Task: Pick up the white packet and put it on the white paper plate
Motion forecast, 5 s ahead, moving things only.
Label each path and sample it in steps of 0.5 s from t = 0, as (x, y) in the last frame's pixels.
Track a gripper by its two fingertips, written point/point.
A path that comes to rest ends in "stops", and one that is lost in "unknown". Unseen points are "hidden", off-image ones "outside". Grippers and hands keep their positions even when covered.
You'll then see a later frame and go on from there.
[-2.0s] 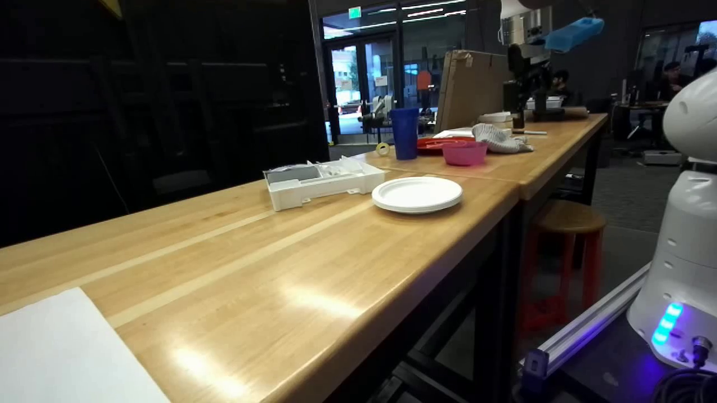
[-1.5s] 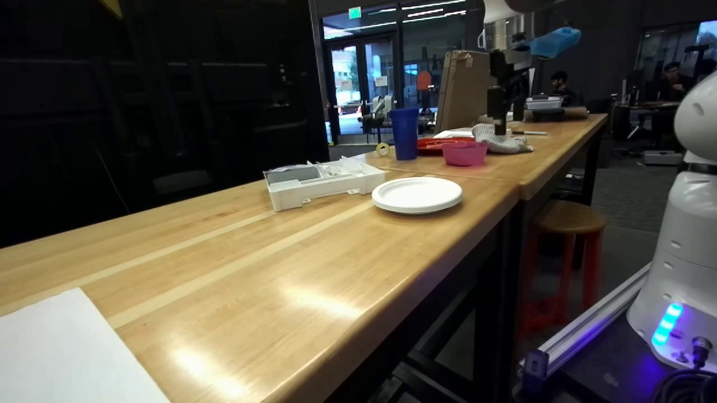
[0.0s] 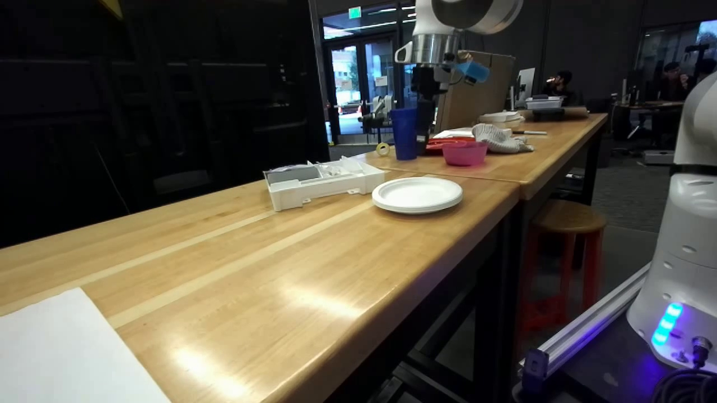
gripper: (423, 145)/(420, 154) (422, 147)/(420, 156) (398, 152)/(403, 163) (367, 154)/(375, 165) (342, 156)/(351, 169) (322, 160)/(333, 173) (306, 158)/(319, 170) (302, 159)/(315, 172) (298, 160)/(312, 175) (298, 168)/(307, 179) (300, 170)/(302, 173)

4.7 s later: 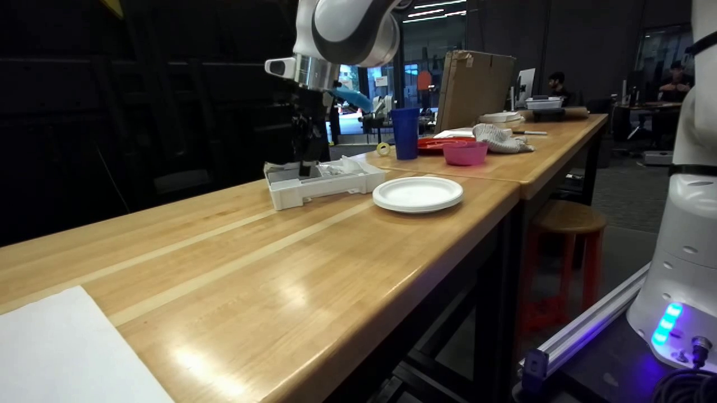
white printed packet: (291, 171) (290, 168) (289, 165) (287, 161) (288, 153) (299, 126) (332, 112) (363, 99) (384, 104) (405, 109) (412, 119)
gripper: (299, 170)/(304, 177) (300, 171)/(300, 172) (299, 170)/(301, 171) (298, 161)/(299, 161) (298, 150)/(299, 150) (308, 119)/(308, 119) (334, 98)/(334, 98) (372, 88)/(372, 88) (398, 95)/(398, 95) (416, 94)/(417, 94) (422, 101)/(422, 101)

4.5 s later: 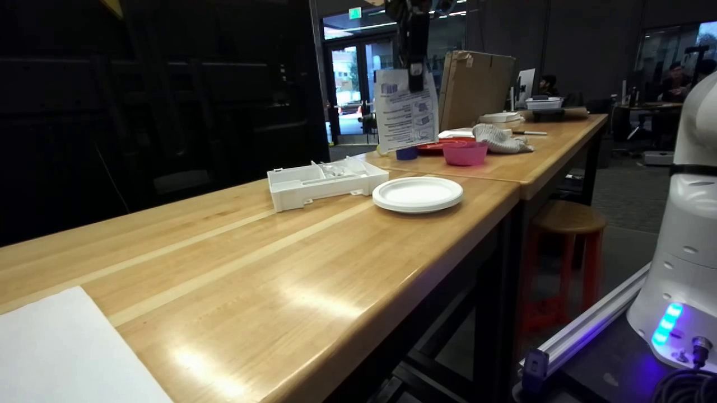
white printed packet: (407, 110) (413, 120) (418, 130) (424, 139) (423, 146) (417, 152) (416, 152) (415, 150) (416, 153) (417, 155) (419, 158)
gripper: (417, 94)/(417, 94) (423, 102)/(423, 102) (430, 113)/(430, 112) (437, 122)/(437, 122) (435, 128)/(435, 128) (430, 137)/(430, 136) (430, 141)/(430, 140) (425, 133)/(425, 132) (427, 133)/(427, 133) (432, 138)/(433, 136) (430, 143)/(439, 128)

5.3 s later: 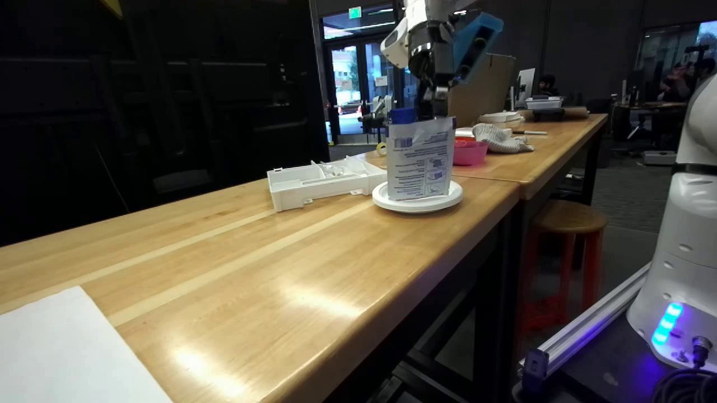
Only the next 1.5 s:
white printed packet: (420, 160) (425, 174) (430, 188) (434, 197)
gripper: (427, 143)/(441, 121) (421, 139)/(436, 116) (421, 138)/(435, 119) (436, 124)/(447, 117)

